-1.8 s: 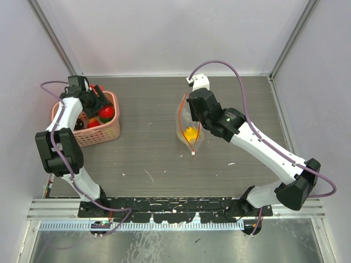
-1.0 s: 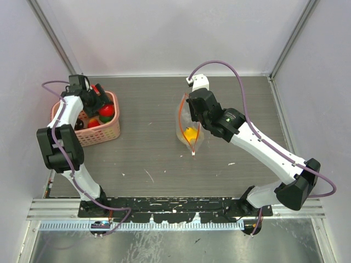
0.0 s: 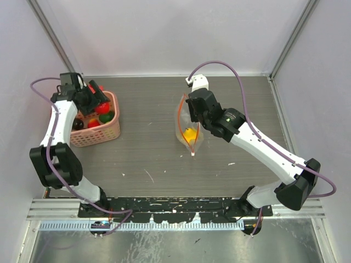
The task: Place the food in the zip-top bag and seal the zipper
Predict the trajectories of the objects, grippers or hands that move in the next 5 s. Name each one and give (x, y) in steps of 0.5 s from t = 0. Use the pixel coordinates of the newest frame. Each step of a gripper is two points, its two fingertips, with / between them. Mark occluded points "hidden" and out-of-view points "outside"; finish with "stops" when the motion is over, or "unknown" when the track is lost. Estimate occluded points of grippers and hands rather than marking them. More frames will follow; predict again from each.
clear zip-top bag: (189, 125) (188, 125) (186, 126) (185, 126) (184, 127) (182, 123) (181, 124) (180, 126) (183, 128) (185, 129) (188, 128)
yellow pear: (190, 134) (189, 135) (189, 135) (188, 136) (187, 136) (191, 131) (192, 133) (192, 137) (196, 138) (199, 140) (203, 134)
red apple: (101, 107) (123, 108) (144, 108) (158, 112) (172, 122) (171, 125) (169, 124) (166, 121) (167, 119) (170, 121) (177, 128)
robot's left gripper: (96, 110)/(108, 101) (107, 102)/(120, 94) (139, 108)/(152, 105) (151, 111)/(162, 111) (167, 121)/(177, 124) (167, 125)/(179, 128) (159, 126)/(174, 126) (157, 122)/(172, 119) (157, 123)/(173, 120) (162, 122)/(177, 121) (168, 126)/(183, 127)
robot's right gripper: (194, 108)/(194, 108) (192, 109)/(193, 109) (189, 110)/(189, 110) (183, 111)/(183, 111) (182, 111)/(182, 110) (183, 110)/(183, 110) (179, 113)/(179, 113) (174, 117)/(174, 117) (174, 118)/(174, 118) (177, 118)/(178, 118) (179, 119)/(179, 119)

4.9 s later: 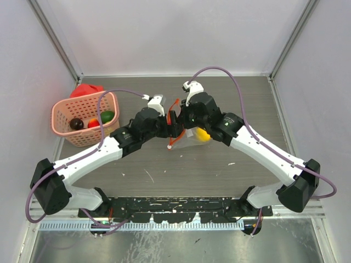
clear zip-top bag: (188, 128) (187, 128) (187, 130) (186, 132) (186, 132) (176, 127) (175, 136) (174, 134) (177, 130) (181, 127) (182, 130)
yellow pear: (203, 134) (201, 136) (199, 136) (198, 135) (198, 136) (169, 144) (166, 149) (164, 148) (172, 144) (180, 140) (178, 142)
red apple: (177, 127) (179, 134) (186, 139) (191, 140) (190, 141) (171, 143) (174, 150) (172, 148) (176, 146) (180, 144) (181, 146)
robot's left gripper: (168, 126)/(183, 127) (167, 128)/(185, 129) (164, 126)/(181, 127) (158, 133)/(173, 133) (171, 144)/(173, 144) (173, 131)/(173, 131) (174, 141)/(175, 141) (169, 137)/(170, 137) (165, 135)/(166, 135) (165, 137)/(167, 138) (164, 124)/(177, 125)
robot's right gripper: (179, 119)/(179, 118) (179, 119)/(179, 119) (179, 119)/(180, 119) (179, 119)/(180, 119) (179, 120)/(180, 120) (190, 112)/(190, 112) (192, 120)/(193, 120) (195, 118)/(195, 118) (195, 112)/(195, 112) (195, 114)/(195, 114) (190, 114)/(190, 114)

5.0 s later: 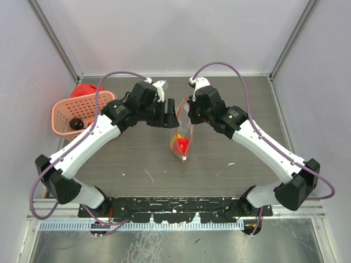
clear zip-top bag: (183, 130) (182, 129) (178, 125) (174, 126) (172, 127) (174, 124) (180, 123) (181, 134) (185, 125) (173, 128) (172, 127)
yellow pear: (178, 142) (177, 142) (179, 137) (177, 136) (173, 137) (179, 135) (193, 134) (190, 143) (198, 131) (172, 144) (171, 145)
red apple: (182, 146) (182, 146) (181, 141) (177, 141) (172, 142) (179, 140) (191, 137) (186, 147) (187, 133) (165, 139) (164, 138)
robot's left gripper: (165, 123)/(178, 124) (169, 115)/(182, 117) (163, 114)/(165, 115) (164, 117)/(165, 117) (165, 117)/(165, 117) (161, 115)/(161, 115) (158, 125)/(159, 125) (162, 137)/(163, 137) (162, 136)/(163, 136) (157, 131)/(158, 131) (158, 135)/(159, 134)
robot's right gripper: (190, 114)/(190, 114) (188, 114)/(188, 114) (187, 111)/(188, 111) (183, 115)/(189, 114) (171, 131)/(183, 130) (181, 136)/(182, 136) (190, 120)/(190, 120) (191, 130)/(191, 130) (189, 118)/(189, 118) (188, 123)/(189, 123) (188, 124)/(188, 124)

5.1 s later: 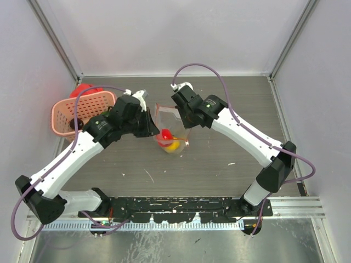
clear zip-top bag: (172, 127) (179, 125) (185, 126) (187, 124) (188, 124) (187, 126) stops
yellow pear: (172, 145) (189, 139) (196, 136) (197, 134) (200, 134) (197, 136) stops
red apple: (165, 138) (178, 134) (186, 133) (188, 131) (189, 131) (187, 133) stops
robot's left gripper: (158, 131)/(158, 131) (159, 132)/(160, 132) (154, 127)/(162, 126) (119, 111)/(137, 108) (88, 111)/(108, 102) (85, 123)/(102, 113) (84, 131)/(99, 121) (85, 129)/(99, 119) (89, 126)/(97, 119) (90, 124)/(96, 119) (90, 128)/(98, 119)
robot's right gripper: (190, 122)/(190, 122) (195, 119)/(195, 119) (197, 118)/(198, 118) (200, 116)/(200, 116) (201, 116)/(201, 116) (199, 119)/(200, 119) (197, 121)/(197, 121) stops

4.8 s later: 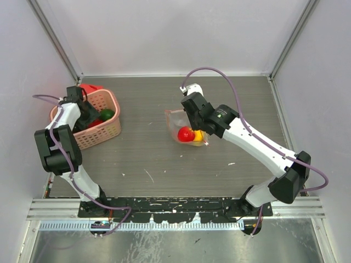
red-orange mango: (94, 122) (94, 118) (96, 118) (96, 115) (96, 115) (98, 114) (99, 110) (105, 111) (107, 112) (105, 111) (103, 105)
dark plum: (76, 128) (75, 125) (76, 125) hidden (76, 121) (77, 122) (78, 123) stops
robot's left gripper: (90, 129)/(99, 120) (89, 126)/(98, 117) (93, 125)/(100, 118) (91, 124)/(101, 115) (92, 123)/(101, 116) (93, 120)/(103, 114) (95, 114)/(105, 107) (101, 117)/(110, 111) (103, 114)/(112, 107) (103, 117)/(113, 110) (100, 114)/(110, 106)

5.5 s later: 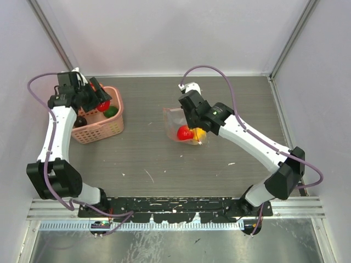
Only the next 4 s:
clear zip-top bag: (185, 126) (184, 117) (187, 114) (186, 119) (186, 122) (184, 124) (178, 129) stops
yellow pear: (198, 134) (191, 125) (197, 120) (196, 125) (196, 128) (195, 133) (193, 138) (193, 141) (192, 141)
red apple: (185, 133) (182, 123) (191, 119) (189, 123) (188, 125) (185, 129) (182, 133) (181, 137) (180, 137)
red-orange mango: (101, 100) (123, 99) (147, 111) (164, 126) (171, 130) (170, 127) (167, 126) (169, 133) (171, 138)
robot's left gripper: (99, 105)/(110, 98) (121, 106)/(131, 100) (146, 118)/(155, 114) (165, 136)/(174, 132) (169, 137)/(180, 133) (166, 132)/(177, 128) (162, 129)/(174, 125) (157, 130)/(174, 125) (145, 132)/(162, 127)
robot's right gripper: (193, 120)/(193, 120) (196, 113)/(196, 113) (199, 110)/(200, 110) (197, 113)/(198, 113) (195, 115)/(196, 115) (188, 118)/(188, 118) (178, 124)/(178, 124) stops

